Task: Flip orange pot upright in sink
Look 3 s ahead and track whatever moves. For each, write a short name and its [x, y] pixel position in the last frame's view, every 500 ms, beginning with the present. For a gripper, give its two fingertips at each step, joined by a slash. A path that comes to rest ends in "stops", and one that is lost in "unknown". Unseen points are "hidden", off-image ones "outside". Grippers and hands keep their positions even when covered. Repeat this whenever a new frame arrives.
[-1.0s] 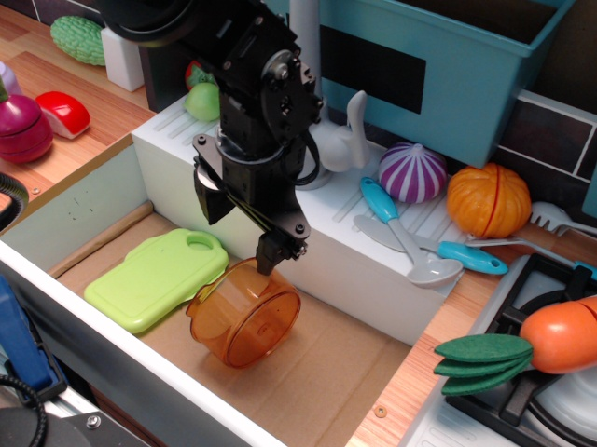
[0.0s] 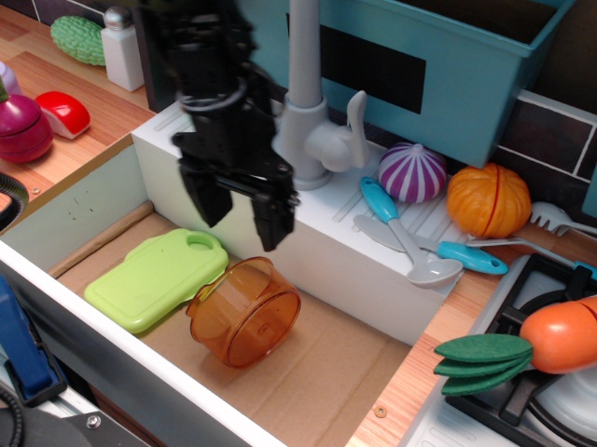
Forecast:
translucent orange pot: [244, 313] [244, 313] [244, 313] [258, 311] [266, 304] [258, 300] [251, 312]
black robot gripper: [211, 225]/[270, 250] [215, 246]/[272, 261] [204, 274]/[257, 282] [232, 291]/[272, 296] [251, 302]/[274, 305] [250, 302]/[266, 310] [245, 310]/[268, 328]

